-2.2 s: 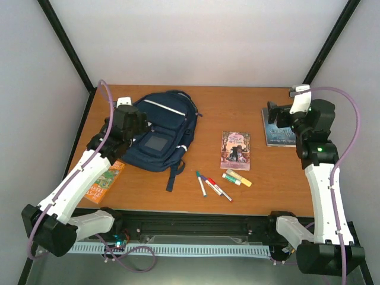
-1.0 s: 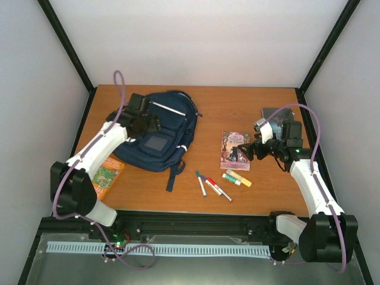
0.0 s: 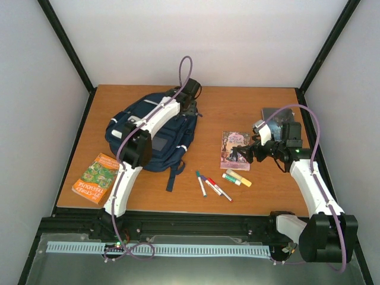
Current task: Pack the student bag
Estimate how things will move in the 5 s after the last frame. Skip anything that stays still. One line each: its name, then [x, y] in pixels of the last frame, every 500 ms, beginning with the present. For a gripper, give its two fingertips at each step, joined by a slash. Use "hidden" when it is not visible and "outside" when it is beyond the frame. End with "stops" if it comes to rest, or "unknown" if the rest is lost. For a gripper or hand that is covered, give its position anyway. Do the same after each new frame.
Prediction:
navy blue backpack: [154, 131] [154, 131] [161, 138] [165, 144] [165, 144] [165, 144] [168, 140] [177, 134] [182, 135] [186, 135] [185, 134]
robot's left gripper: [178, 108]/[190, 111] [186, 115]/[186, 115] [199, 128]/[200, 128] [174, 118]/[192, 125] [132, 150]/[156, 145] [132, 176]/[152, 166] [129, 158]/[149, 152] [139, 121]/[157, 116] [149, 108]/[169, 103] [140, 145]/[161, 139] [147, 160]/[165, 151]
robot's right gripper: [237, 150]/[252, 138] [237, 151]/[252, 140] [236, 153]/[250, 142] [237, 147]/[250, 137] [221, 117]/[233, 113] [208, 126]/[216, 125] [213, 138]/[214, 138] [208, 154]/[208, 154] [184, 165]/[189, 160] [209, 135]/[218, 128] [215, 145]/[229, 140]

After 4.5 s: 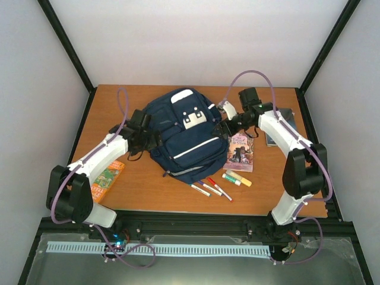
navy blue backpack: [186, 135] [185, 134] [187, 130] [191, 123] stops
robot's left gripper: [140, 148]/[161, 142] [147, 161]/[166, 152] [148, 145]/[166, 138] [150, 130]/[168, 123] [146, 115]/[167, 110] [148, 101]/[170, 101] [160, 115]/[180, 114] [197, 125]/[211, 128] [209, 144]/[223, 147] [212, 153]/[226, 154] [222, 161]/[236, 163]
robot's right gripper: [211, 135]/[221, 128] [215, 146]/[229, 140] [208, 154]/[220, 149] [201, 160]/[212, 154] [216, 140]/[231, 131] [235, 131]/[255, 118] [244, 137]/[266, 127] [263, 138]/[286, 130] [259, 149]/[270, 147] [256, 151]/[259, 151] [251, 155]/[252, 155]

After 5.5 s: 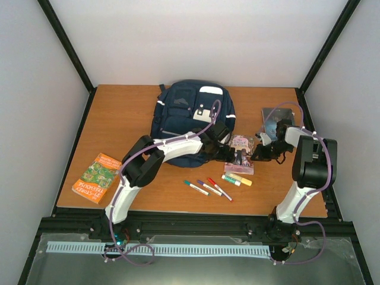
pink paperback book: [239, 154] [240, 154] [240, 154] [241, 154] [243, 153] [241, 153] [241, 153] [241, 152] [241, 152] [241, 147] [238, 136]
robot's left gripper: [217, 159]/[234, 161] [218, 157]/[235, 157] [225, 155]/[240, 154] [228, 153]/[241, 151] [230, 153]/[239, 150] [240, 155]/[250, 152] [223, 159]/[238, 158] [223, 156]/[236, 155] [234, 155]/[240, 154] [236, 153]/[237, 152] [231, 141]/[231, 141]
robot's right gripper: [251, 159]/[252, 159] [251, 160]/[252, 160] [252, 160]/[252, 160] [252, 160]/[253, 160] [254, 161]/[254, 161] [252, 161]/[252, 161] [252, 161]/[252, 161] [252, 161]/[252, 161] [251, 160]/[252, 160] [251, 161]/[253, 161] [261, 140]/[272, 137]

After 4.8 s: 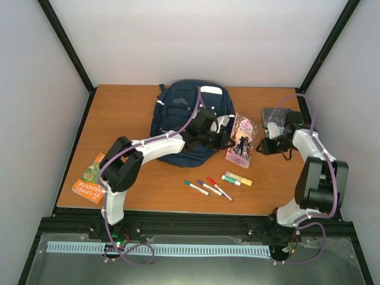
pink paperback book: [241, 140] [232, 128] [228, 126] [228, 123] [227, 118] [228, 114] [229, 117] [228, 120] [231, 129] [239, 126] [248, 123]
robot's left gripper: [234, 145]/[234, 145] [222, 132]/[222, 132] [213, 135]/[214, 135] [214, 131]/[215, 131] [213, 123]/[213, 123] [214, 122]/[214, 122] [213, 123]/[213, 123] [212, 122]/[212, 122] [194, 127]/[204, 127] [169, 141]/[181, 145] [141, 127]/[154, 126]
robot's right gripper: [257, 150]/[262, 149] [255, 131]/[271, 126] [236, 136]/[240, 128] [229, 136]/[230, 128] [231, 136]/[234, 127] [232, 134]/[230, 123] [232, 138]/[230, 131] [231, 131]/[231, 130] [236, 135]/[236, 135] [245, 138]/[245, 138] [251, 137]/[252, 136]

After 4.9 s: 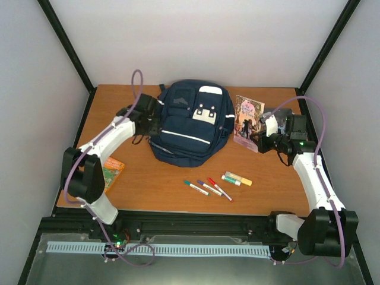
navy blue backpack: [192, 123] [192, 123] [191, 123] [177, 135] stops
robot's left gripper: [142, 130]/[156, 130] [147, 115]/[158, 112] [156, 109]/[156, 109] [132, 138]/[139, 133] [165, 125]/[176, 127] [172, 159]/[180, 168] [174, 162]/[179, 170] [175, 163]/[179, 171] [177, 161]/[181, 171] [181, 164]/[186, 177] [185, 157]/[185, 160]

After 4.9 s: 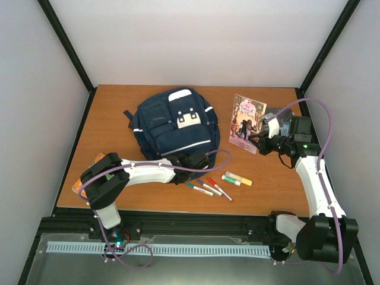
pink paperback book: [248, 124] [247, 114] [231, 133] [215, 151] [204, 162] [202, 166] [202, 167] [197, 158] [190, 149] stops
robot's left gripper: [185, 158]/[186, 162] [184, 140]/[185, 141] [179, 127]/[180, 127] [175, 125]/[176, 125] [176, 126]/[177, 127] [174, 126]/[175, 126] [176, 111]/[177, 111] [175, 119]/[176, 119] [173, 119]/[174, 120] [172, 119]/[173, 120] [170, 121]/[171, 121]
robot's right gripper: [250, 137]/[250, 137] [249, 128]/[249, 128] [240, 146]/[240, 146] [222, 165]/[222, 165] [210, 169]/[210, 170] [209, 174]/[209, 174] [210, 175]/[210, 175] [204, 164]/[205, 165] [195, 155]/[195, 155] [191, 147]/[200, 148] [204, 155]/[212, 149]

